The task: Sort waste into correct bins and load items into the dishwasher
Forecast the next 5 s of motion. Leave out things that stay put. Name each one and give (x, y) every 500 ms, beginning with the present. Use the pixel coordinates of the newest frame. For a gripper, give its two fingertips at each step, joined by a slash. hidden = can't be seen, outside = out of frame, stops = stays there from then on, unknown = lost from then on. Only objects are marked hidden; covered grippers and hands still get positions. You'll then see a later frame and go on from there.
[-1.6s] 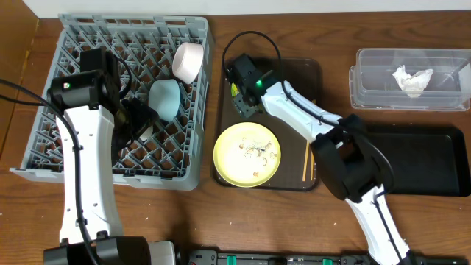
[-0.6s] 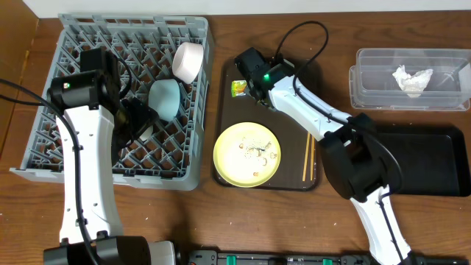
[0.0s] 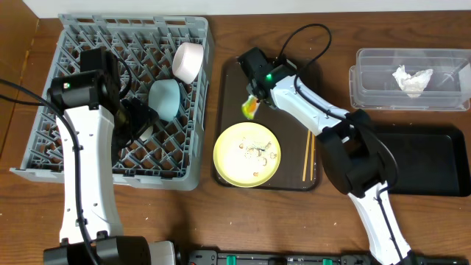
green and yellow snack wrapper: (255, 102) hidden hidden hidden (381, 93) (381, 93) hidden (381, 93) stops
left gripper: (157, 116)/(149, 125) (157, 116)/(149, 125) (157, 116)/(149, 125) (157, 116)/(149, 125) (157, 116)/(149, 125) (157, 116)/(149, 125) (192, 114)/(186, 125) (254, 119)/(248, 131) (313, 146)/(301, 151) (323, 132)/(310, 131) (318, 139)/(304, 138)
right gripper: (253, 95)/(258, 99) (264, 94)/(269, 101) (274, 93)/(279, 104) (275, 106)/(280, 119) (274, 138)/(284, 146) (295, 121)/(304, 129) (347, 91)/(352, 102) (405, 79)/(412, 87) stops

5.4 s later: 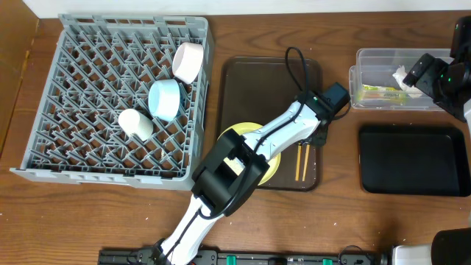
wooden chopstick: (300, 141) (299, 141) (297, 140) (294, 139) (290, 139) (269, 126) (237, 107) (205, 87) (147, 81) (114, 82) (118, 95)
left gripper: (315, 140)/(300, 138) (313, 136)/(298, 135) (310, 132)/(295, 131) (305, 131)/(292, 130) (297, 131)/(289, 130) (274, 119)/(268, 119) (240, 98)/(234, 99) (207, 78)/(200, 79) (150, 74)/(144, 75) (119, 67)/(112, 69) (128, 55)/(117, 61)

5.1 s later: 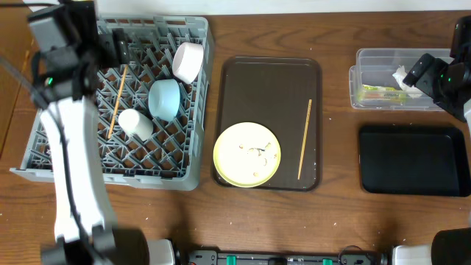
wooden chopstick: (305, 139) (305, 139) (305, 139) (305, 139) (304, 139) (303, 139) (300, 138) (231, 111) (119, 66) (93, 88) (102, 86)
left gripper: (130, 53)/(118, 59) (232, 78)/(224, 88) (282, 116)/(274, 123) (302, 134)/(289, 132) (311, 140)/(299, 139) (307, 140)/(300, 139) (304, 139)/(297, 137) (235, 110)/(229, 111) (123, 65)/(117, 68) (96, 79)/(89, 81) (107, 76)/(101, 75)

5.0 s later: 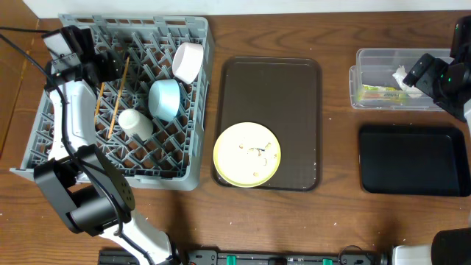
wooden chopstick: (102, 86) hidden hidden hidden (99, 106) (98, 108) stops
left gripper: (107, 76)/(101, 75) (113, 71)/(105, 71) (114, 77)/(101, 75) (115, 80)/(101, 79) (116, 84)/(101, 82) (122, 95)/(114, 98) (129, 108)/(129, 116) (134, 117)/(140, 130) stops
right gripper: (405, 79)/(412, 87) (405, 79)/(412, 87) (405, 79)/(412, 87) (405, 79)/(412, 87) (405, 79)/(412, 87) (405, 79)/(412, 86) (405, 78)/(412, 85) (388, 80)/(395, 89) (302, 96)/(311, 109) (275, 129)/(284, 143) (272, 136)/(280, 146)

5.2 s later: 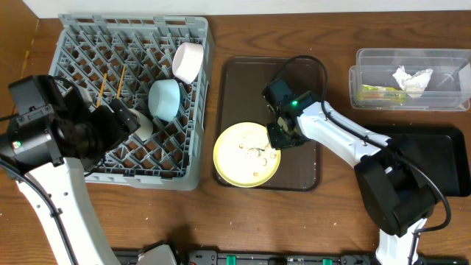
yellow plate: (247, 155) (258, 151) (287, 142) (287, 142) (287, 142) (287, 142) (287, 142) (288, 143) (291, 145) (291, 140) (298, 136)
rice and food scraps: (254, 154) (264, 150) (294, 142) (294, 142) (294, 142) (294, 142) (294, 142) (294, 143) (296, 144) (296, 140) (303, 137)
right gripper: (271, 138)/(278, 147) (278, 139)/(285, 147) (312, 125)/(319, 130) (252, 132)/(260, 144) (256, 132)/(258, 143) (260, 131)/(257, 143) (261, 133)/(258, 143) (262, 134)/(258, 142) (264, 137)/(259, 143) (265, 136)/(260, 141) (269, 134)/(265, 139)

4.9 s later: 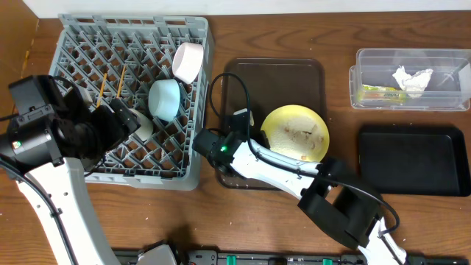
yellow plate: (294, 135) (313, 138) (350, 134) (408, 130) (431, 135) (409, 140) (405, 140) (406, 136) (400, 133) (398, 130) (397, 128)
rice and food scraps: (300, 136) (318, 139) (356, 136) (414, 134) (437, 146) (418, 151) (414, 151) (419, 151) (421, 155) stops
right gripper: (266, 134)/(262, 139) (281, 135)/(277, 141) (316, 125)/(312, 130) (382, 107)/(377, 111) (422, 107)/(416, 107) (409, 114)/(402, 112) (406, 113)/(400, 111) (407, 110)/(401, 108) (401, 109)/(395, 108) (398, 107)/(393, 107) (399, 105)/(393, 105)

